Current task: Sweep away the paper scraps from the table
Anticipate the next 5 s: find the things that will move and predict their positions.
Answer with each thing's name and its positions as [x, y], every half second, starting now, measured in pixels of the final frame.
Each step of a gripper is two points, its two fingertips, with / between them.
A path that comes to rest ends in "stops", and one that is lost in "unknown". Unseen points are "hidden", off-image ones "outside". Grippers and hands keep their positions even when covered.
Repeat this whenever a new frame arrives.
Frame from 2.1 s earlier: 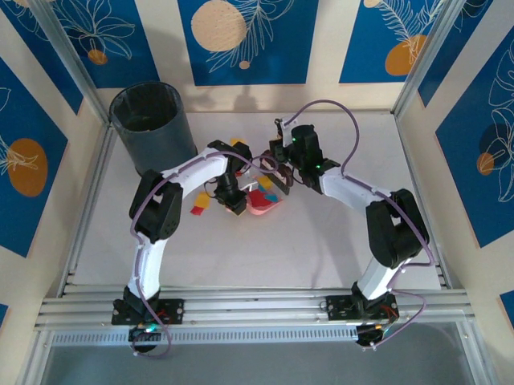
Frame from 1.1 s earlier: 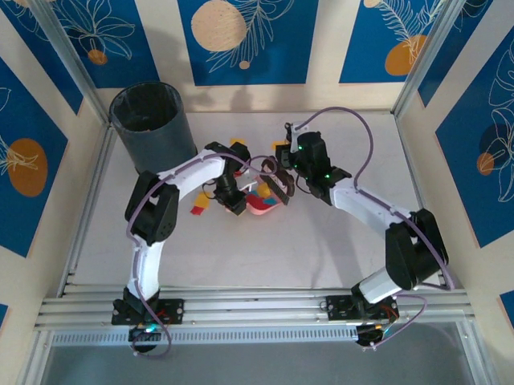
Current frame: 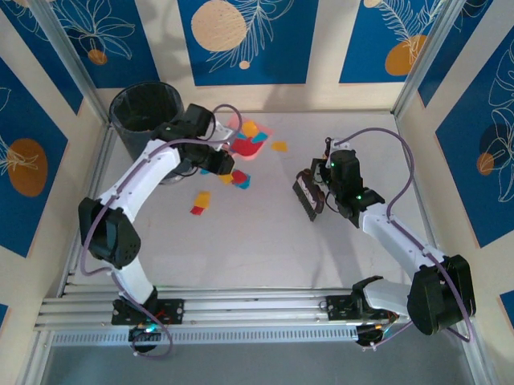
pink dustpan: [243, 141] [218, 122] [193, 103] [169, 84] [168, 83] [165, 77] [161, 82] [163, 83] [166, 85] [170, 90] [180, 113]
brown bear hand brush: [312, 188] [311, 190] [311, 191] [310, 192] [310, 192] [310, 192] [310, 192] [310, 192] [309, 192] [305, 191] [287, 186]
large red paper scrap: [246, 147] [221, 127] [195, 107] [170, 87] [164, 90] hidden hidden hidden hidden hidden hidden
yellow paper scrap: [250, 128] [220, 110] [191, 92] [161, 74] [157, 80] hidden hidden hidden hidden hidden hidden
blue paper scrap: [259, 137] [229, 116] [200, 95] [171, 74] [161, 81] hidden hidden hidden hidden hidden hidden
robot's left gripper: [226, 167]/[231, 169] [208, 138]/[213, 138] [188, 118]/[193, 117] [180, 116]/[183, 112] [181, 112]/[182, 107] [181, 103]/[178, 98] [178, 103]/[174, 98] [176, 100]/[172, 95] [182, 106]/[178, 101] [186, 113]/[184, 107] [184, 135]/[188, 133]
robot's right gripper: [318, 160]/[325, 161] [316, 161]/[323, 162] [316, 162]/[323, 162] [315, 163]/[322, 163] [315, 164]/[322, 164] [315, 164]/[322, 164] [315, 164]/[322, 164] [315, 164]/[322, 165] [315, 164]/[322, 165] [315, 164]/[322, 165] [307, 163]/[313, 163]

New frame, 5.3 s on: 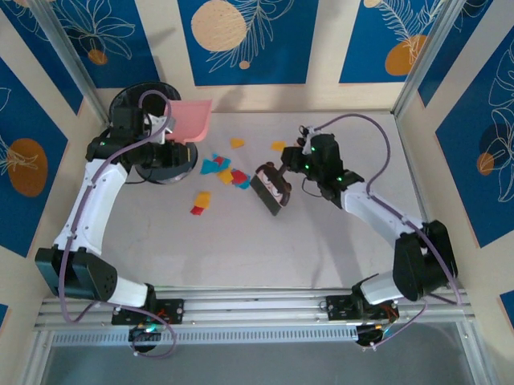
pink dustpan: [186, 126] [184, 134] [182, 142] [183, 143] stops
brown bear hand brush: [275, 182] [253, 172] [230, 161] [246, 171] [275, 175] [258, 173] [219, 187] [219, 193] [235, 192] [261, 184] [257, 180]
yellow paper scrap: [202, 200] [202, 200] [202, 200] [202, 200] [202, 200] [202, 200] [202, 200] hidden hidden [226, 181] [231, 181]
red paper scrap: [197, 210] [197, 210] [197, 210] [197, 210] [197, 210] [197, 210] [197, 210] hidden hidden [238, 182] [244, 180]
blue paper scrap: [212, 166] [212, 166] [212, 166] [222, 171] [256, 172] [265, 173] stops
small red paper scrap: [218, 160] hidden hidden hidden hidden [273, 167] hidden hidden hidden hidden hidden
yellow paper scrap: [226, 176] hidden hidden hidden hidden [277, 186] stops
red paper scrap: [239, 176] [239, 176] [239, 176] hidden hidden [284, 188] stops
blue paper scrap: [243, 182] [243, 182] [243, 182] [251, 188] [278, 194] stops
robot's left gripper: [183, 157]/[189, 156] [174, 169]/[180, 170] [173, 173]/[179, 173] [174, 174]/[180, 175] stops
robot's right gripper: [285, 151]/[291, 152] [250, 127]/[255, 129] [243, 132]/[247, 135] [262, 143]/[267, 147] [293, 146]/[298, 150] [268, 142]/[274, 144] [226, 153]/[230, 154] [210, 165]/[214, 166] [245, 160]/[250, 162] [282, 154]/[287, 156] [264, 137]/[269, 139]

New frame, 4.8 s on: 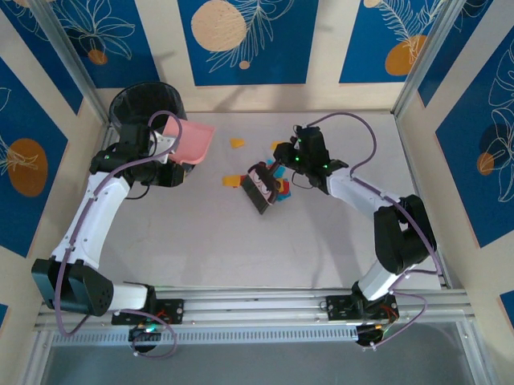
pink dustpan: [186, 145] [186, 146] [186, 146] [186, 146] [186, 146] [187, 147] [188, 148] [189, 148] [206, 159] [223, 181] [240, 201]
brown bear hand brush: [265, 181] [244, 177] [232, 174] [253, 171] [261, 163] [246, 138] [242, 131] [250, 142] [271, 160] [281, 146] [307, 158]
yellow paper scrap: [237, 143] [237, 143] [237, 143] [237, 143] [237, 143] hidden hidden hidden hidden [268, 167] [268, 167]
yellow paper scrap: [231, 181] hidden hidden hidden hidden [266, 173] [266, 173] [266, 173] hidden [268, 177] [268, 177]
red paper scrap: [243, 180] [244, 180] [245, 180] hidden hidden [267, 179] stops
blue paper scrap: [265, 171] [265, 171] [266, 170] [272, 167] [282, 166] [283, 166] [283, 166] [283, 166] [286, 168] stops
small red paper scrap: hidden hidden hidden [275, 166] hidden [288, 158] [288, 158] [288, 158] [288, 158] hidden [288, 159]
robot's left gripper: [176, 175]/[182, 176] [176, 175]/[182, 176] [176, 176]/[183, 177] [177, 176]/[183, 177] [177, 176]/[183, 177] [178, 177]/[184, 177] [178, 177]/[184, 178] [179, 177]/[185, 178] [191, 187]/[197, 189] [203, 203]/[208, 206] [219, 218]/[223, 221]
robot's right gripper: [277, 150]/[283, 152] [245, 131]/[250, 133] [241, 143]/[246, 145] [272, 141]/[278, 143] [276, 133]/[281, 135] [261, 110]/[266, 113] [260, 104]/[264, 108] [267, 116]/[272, 120] [292, 133]/[297, 137] [298, 117]/[304, 120] [315, 129]/[322, 129]

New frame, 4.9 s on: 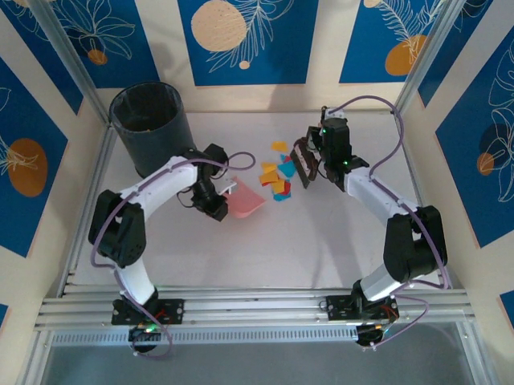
pink dustpan: [239, 200] [246, 204] [249, 204] [252, 201] [251, 201] [248, 204] [245, 206] [246, 206] [247, 205] [246, 205] [237, 201]
brown bear hand brush: [306, 158] [311, 158] [303, 165] [290, 176] [282, 183] [283, 179] [287, 164] [276, 168] [269, 176] [268, 180] [286, 164]
yellow paper scrap: [268, 167] [268, 167] [268, 167] [257, 168] [248, 166] stops
red paper scrap: [267, 181] [267, 181] [267, 182] [257, 180] [250, 176] [249, 178] [247, 179] [246, 179] [245, 182] [244, 183] [233, 181]
blue paper scrap: [288, 168] [288, 168] [286, 170] [272, 176] [261, 180] [261, 183] [262, 184] [259, 186] [255, 192] [252, 196] [242, 193]
small red paper scrap: [288, 159] [288, 159] [284, 162] [278, 167] hidden hidden [270, 178] [267, 182] hidden hidden hidden
yellow paper scrap: [277, 186] [277, 186] [277, 187] [269, 192] [260, 197] [259, 199] [260, 198] [260, 200] [253, 205] [246, 209] [237, 207]
red paper scrap: [284, 188] [284, 188] [284, 188] [277, 196] [268, 203] [269, 204] [271, 200] [271, 200] [265, 205] [258, 209] [249, 206]
blue paper scrap: [282, 194] [282, 194] [282, 195] [279, 199] [275, 201] [275, 202] [277, 197] [277, 198] [270, 201] [265, 204] hidden
robot's left gripper: [216, 217]/[220, 220] [223, 219]/[227, 222] [226, 218]/[230, 221] [229, 214]/[234, 218] [229, 215]/[234, 218] [225, 219]/[229, 222] [221, 221]/[225, 224] [222, 221]/[226, 224] [224, 220]/[229, 223] [224, 220]/[229, 223] [214, 219]/[219, 221]
robot's right gripper: [314, 128]/[320, 129] [314, 128]/[321, 128] [300, 139]/[307, 138] [284, 149]/[291, 147] [276, 158]/[282, 156] [277, 154]/[284, 151] [285, 140]/[292, 138] [273, 143]/[280, 141] [266, 153]/[272, 151] [263, 157]/[269, 154] [285, 140]/[292, 140]

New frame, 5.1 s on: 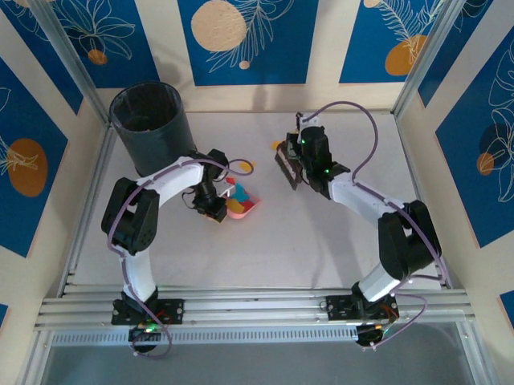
pink dustpan: [235, 201] [235, 201] [235, 201] [235, 201] [234, 200] [231, 197] [232, 197] [232, 197] [233, 197] [237, 198] [240, 188]
brown bear hand brush: [291, 160] [298, 136] [288, 135] [278, 133] [260, 143] [250, 159] [248, 170] [256, 171] [269, 171] [265, 177] [277, 178]
yellow paper scrap: [247, 166] [247, 166] [247, 166] [247, 166] [245, 169] [239, 177] [237, 185] [237, 187] [238, 187] [240, 188] [245, 177]
yellow paper scrap: [279, 146] [279, 146] [277, 148] [274, 149] [258, 162] [248, 182] [246, 191] [247, 192] [249, 192] [250, 193] [253, 183]
yellow paper scrap: [234, 206] [234, 206] [234, 206] [234, 206] [234, 205] [231, 203] [231, 204] [230, 204] [232, 204] [235, 204] [239, 195]
red paper scrap: [247, 205] [247, 205] [247, 205] [247, 205] [245, 204] [243, 201] [242, 203] [242, 203] [243, 203] [247, 204] [250, 194]
blue paper scrap: hidden hidden hidden hidden hidden hidden [241, 202] [241, 202] [243, 202] [247, 202] [251, 192]
robot's right gripper: [292, 134]/[299, 133] [295, 110]/[302, 109] [286, 107]/[293, 106] [270, 111]/[276, 109] [249, 124]/[254, 120] [241, 141]/[245, 137] [240, 149]/[245, 145] [251, 144]/[257, 141] [270, 143]/[277, 141] [261, 149]/[266, 148] [281, 145]/[287, 145]

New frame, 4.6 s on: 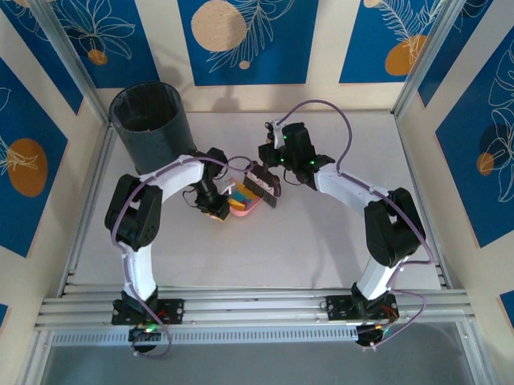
pink dustpan: [238, 198] [241, 186] [244, 174] [231, 150] [214, 124] [196, 101] [176, 93] [171, 93] [165, 88] [161, 87] [159, 88]
brown bear hand brush: [263, 178] [281, 178] [298, 179] [302, 181] [302, 184] [302, 187] [303, 191] stops
yellow paper scrap: [241, 188] [246, 175] [250, 162] [235, 136] [214, 107] [192, 83] [169, 84] [163, 88] [154, 88] hidden hidden
yellow paper scrap: [250, 193] [254, 180] [259, 166] [245, 139] [226, 109] [205, 83] [179, 79] [169, 81] [158, 79] hidden hidden
red paper scrap: hidden hidden [241, 157] [225, 136] [205, 109] [184, 88] [163, 90] [158, 96] [152, 97] hidden hidden
blue paper scrap: [238, 197] [241, 184] [245, 172] [232, 147] [215, 120] [195, 97] [168, 97] [161, 102] [153, 104] hidden hidden
yellow paper scrap: [236, 205] [240, 193] [243, 182] [232, 158] [216, 131] [198, 108] [177, 104] [172, 109] hidden hidden hidden
red paper scrap: [248, 204] [251, 191] [254, 178] [241, 153] [225, 125] [206, 100] [180, 93] [173, 98] hidden hidden hidden
blue paper scrap: [247, 202] [252, 189] [256, 176] [244, 150] [227, 120] [208, 94] [184, 88] [174, 91] [162, 94] hidden hidden
robot's left gripper: [219, 218]/[224, 220] [221, 214]/[226, 216] [226, 199]/[231, 201] [233, 173]/[239, 175] [221, 151]/[226, 152] [194, 132]/[199, 131] [185, 127]/[189, 123] [184, 124]/[185, 119] [177, 120]/[177, 114] [178, 114]/[176, 108] [176, 110]/[172, 105]
robot's right gripper: [261, 149]/[267, 147] [287, 144]/[293, 144] [308, 148]/[314, 149] [308, 155]/[315, 155] [308, 156]/[314, 156] [307, 159]/[314, 159] [307, 161]/[314, 162] stops

